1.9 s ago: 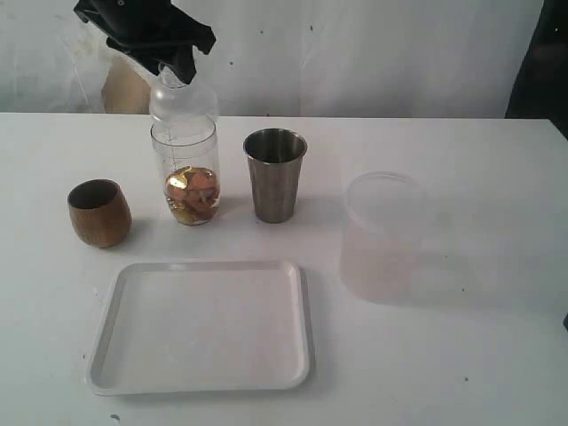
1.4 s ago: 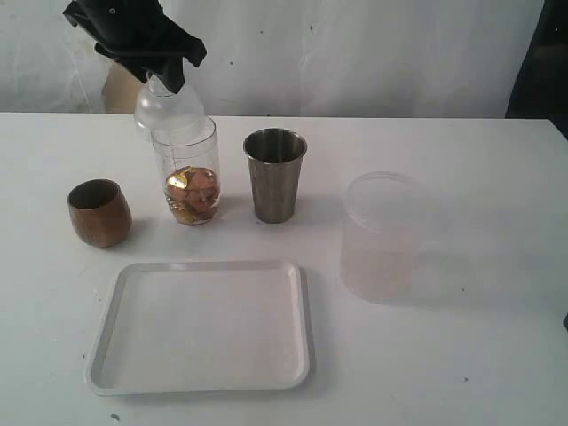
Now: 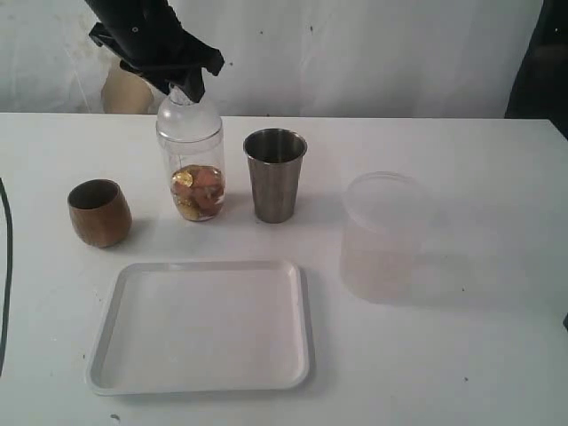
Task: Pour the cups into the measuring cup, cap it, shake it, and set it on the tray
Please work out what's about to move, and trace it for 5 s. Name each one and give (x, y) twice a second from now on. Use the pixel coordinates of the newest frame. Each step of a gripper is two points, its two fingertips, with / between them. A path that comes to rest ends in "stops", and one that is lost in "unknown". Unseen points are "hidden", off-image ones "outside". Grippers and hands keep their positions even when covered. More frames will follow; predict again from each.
clear domed lid: (189, 116) (190, 116) (190, 116) (190, 116) (189, 115) (189, 114) (193, 112) (190, 103) (187, 94) stops
clear measuring cup: (193, 169) (193, 169) (193, 169) (193, 169) (193, 169) (193, 169) (199, 166) (196, 157) (191, 147) stops
robot's left gripper: (175, 93)/(203, 101) (177, 112)/(205, 119) (165, 112)/(209, 123) (145, 95)/(203, 111) (121, 125)/(185, 133) (147, 152)/(208, 164) (165, 144)/(222, 155) (167, 131)/(223, 136) (167, 132)/(223, 134) (162, 128)/(227, 133) (164, 119)/(229, 121)

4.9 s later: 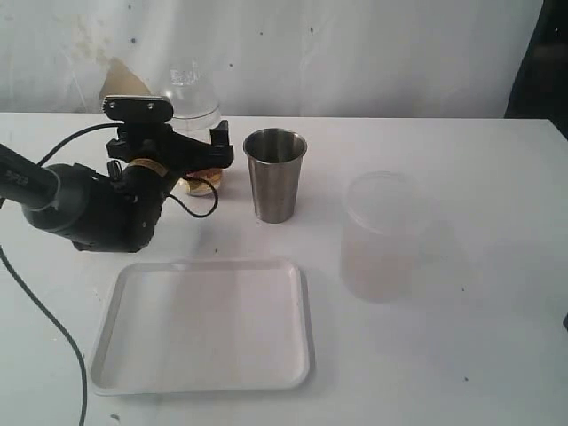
clear domed lid: (190, 92) (192, 91) (194, 91) (197, 93) (124, 36) (78, 28) (100, 44) (117, 44) (231, 99) (312, 133) (354, 146)
clear measuring cup: (193, 146) (196, 145) (199, 144) (198, 146) (132, 112) (99, 114) (109, 136) (111, 141) (161, 157) (224, 144) (258, 132)
robot's left gripper: (162, 122)/(227, 125) (175, 116)/(238, 117) (178, 112)/(232, 109) (180, 110)/(233, 115) (102, 58)/(169, 60) (40, 56)/(112, 50) (50, 74)/(124, 87) (68, 69)/(144, 91) (194, 87)/(241, 154) (275, 99)/(285, 174) (309, 104)/(293, 177)

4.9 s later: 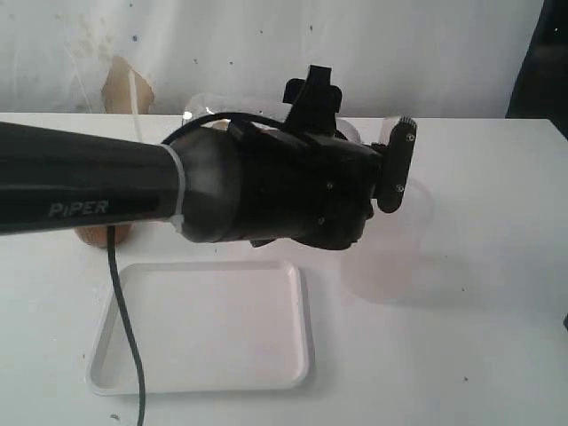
clear domed lid: (353, 149) (359, 135) (365, 122) (368, 114) (367, 116) (367, 118) (366, 119) (367, 118) (374, 114) (349, 61) (271, 4)
clear measuring cup: (256, 138) (267, 108) (277, 78) (287, 59) (294, 55) (301, 51) (302, 50) (302, 51) (295, 55) (270, 74) (227, 91)
robot's left gripper: (304, 106)/(292, 179) (319, 89)/(295, 160) (336, 71)/(299, 139) (351, 54)/(303, 118) (356, 56)/(302, 116) (362, 57)/(304, 113) (363, 57)/(304, 112) (364, 58)/(304, 112) (362, 56)/(307, 114) (319, 29)/(330, 118) (235, 7)/(302, 49)

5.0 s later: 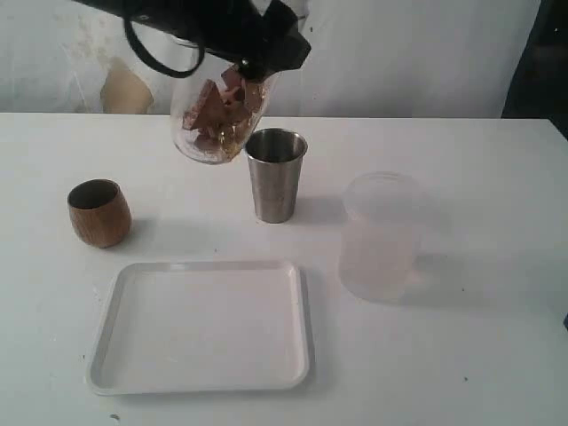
clear domed lid: (271, 4) (194, 59) (140, 109) (131, 84) (146, 67) (135, 47) (172, 136) (198, 205) (205, 238) (198, 235) (197, 234)
clear measuring cup: (227, 91) (180, 152) (147, 205) (146, 185) (160, 172) (139, 150) (181, 219) (205, 272) (211, 297) (205, 296) (204, 296)
robot's left gripper: (235, 7)/(302, 49) (218, 91)/(246, 142) (154, 131)/(196, 168) (128, 143)/(179, 154) (165, 108)/(215, 123) (121, 86)/(188, 104) (173, 149)/(235, 184) (208, 207)/(253, 255) (214, 232)/(255, 282) (194, 237)/(243, 285) (137, 283)/(197, 319)

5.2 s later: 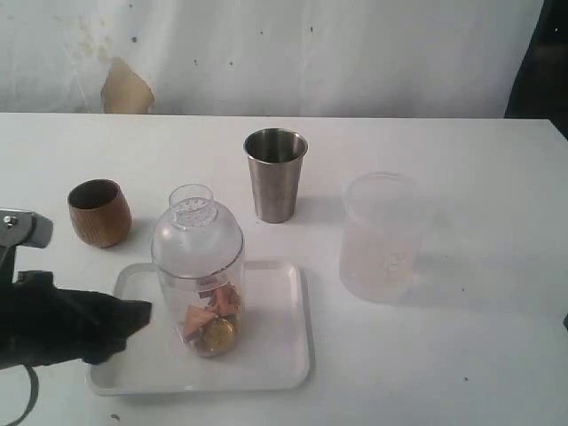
robot's left gripper: (94, 300)/(143, 308) outside outside outside outside outside outside outside outside outside outside

